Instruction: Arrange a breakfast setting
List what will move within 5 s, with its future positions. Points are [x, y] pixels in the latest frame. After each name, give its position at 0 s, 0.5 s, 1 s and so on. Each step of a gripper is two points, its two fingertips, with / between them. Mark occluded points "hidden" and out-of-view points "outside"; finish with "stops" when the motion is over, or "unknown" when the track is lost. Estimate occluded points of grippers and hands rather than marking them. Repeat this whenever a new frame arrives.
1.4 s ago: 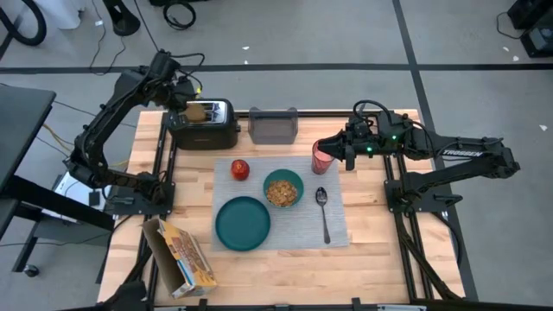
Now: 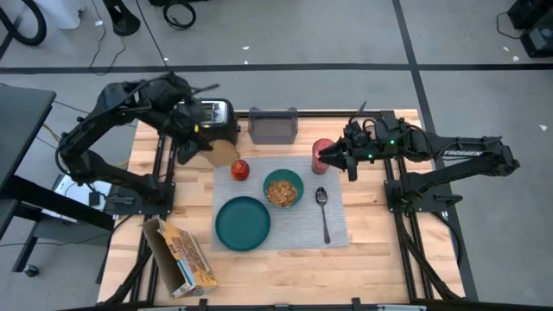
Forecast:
slice of toast: [219, 153] [227, 178] [234, 202] [242, 227] [241, 227] [241, 225] stops
robot's left gripper: [212, 147]/[212, 149] [220, 182]/[220, 183] [239, 212]/[239, 213] [237, 222]/[237, 223] [236, 221]/[236, 222] [236, 219]/[236, 225] [234, 212]/[236, 222] [236, 209]/[237, 220] [238, 204]/[238, 217] [257, 181]/[257, 186] [234, 140]/[234, 142]
robot's right gripper: [317, 159]/[317, 154] [313, 184]/[313, 178] [315, 193]/[315, 187] [315, 191]/[315, 185] [315, 189]/[315, 183] [314, 185]/[314, 179] [314, 186]/[314, 180] [314, 186]/[314, 180] [315, 173]/[315, 167] [320, 152]/[320, 151] [342, 142]/[342, 141]

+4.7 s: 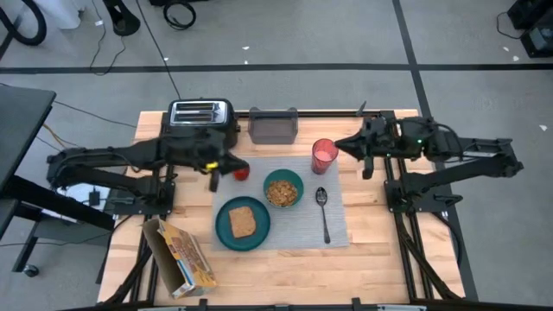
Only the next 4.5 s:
robot's left gripper: [250, 167]/[250, 168] [233, 136]/[233, 138] [215, 137]/[215, 140] [198, 149]/[198, 152] [203, 165]/[203, 168] [214, 168]/[214, 171] stops
robot's right gripper: [332, 145]/[332, 144] [340, 137]/[341, 136] [349, 142]/[349, 141] [345, 151]/[345, 150] [343, 165]/[343, 164] [345, 178]/[345, 177] stops

